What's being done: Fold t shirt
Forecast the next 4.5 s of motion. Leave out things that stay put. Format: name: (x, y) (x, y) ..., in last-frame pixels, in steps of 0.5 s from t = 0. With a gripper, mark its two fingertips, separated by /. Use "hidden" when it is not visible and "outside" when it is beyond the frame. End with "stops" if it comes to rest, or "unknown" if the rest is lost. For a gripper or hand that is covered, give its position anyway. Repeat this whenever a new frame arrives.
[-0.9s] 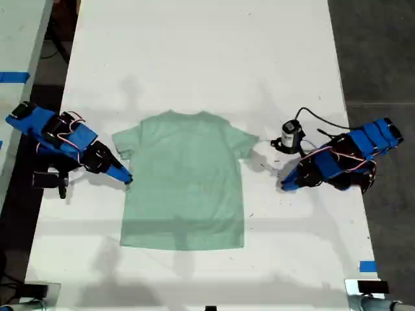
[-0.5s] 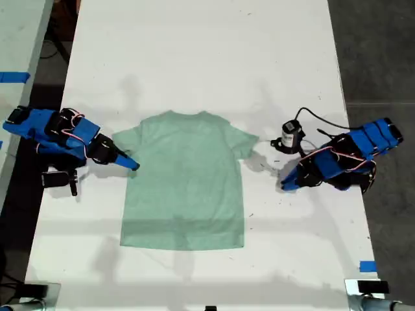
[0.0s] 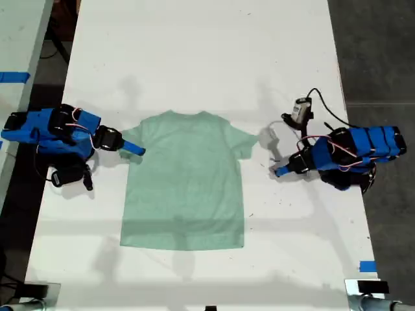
light green t-shirt: (184, 179) (184, 179) (184, 179) (194, 174) (200, 172) (197, 174) stops
robot's left gripper: (143, 154)/(143, 154) (142, 159)/(144, 158) (139, 168)/(143, 166) (136, 172)/(140, 170) (137, 171)/(141, 169) (136, 173)/(141, 170) (139, 169)/(141, 167) (145, 131)/(145, 131) stops
robot's right gripper: (281, 172)/(279, 173) (268, 146)/(267, 146) (261, 139)/(245, 135) (260, 130)/(259, 130) (234, 120)/(233, 120) (202, 134)/(191, 135) (264, 133)/(263, 133) (279, 154)/(278, 154) stops

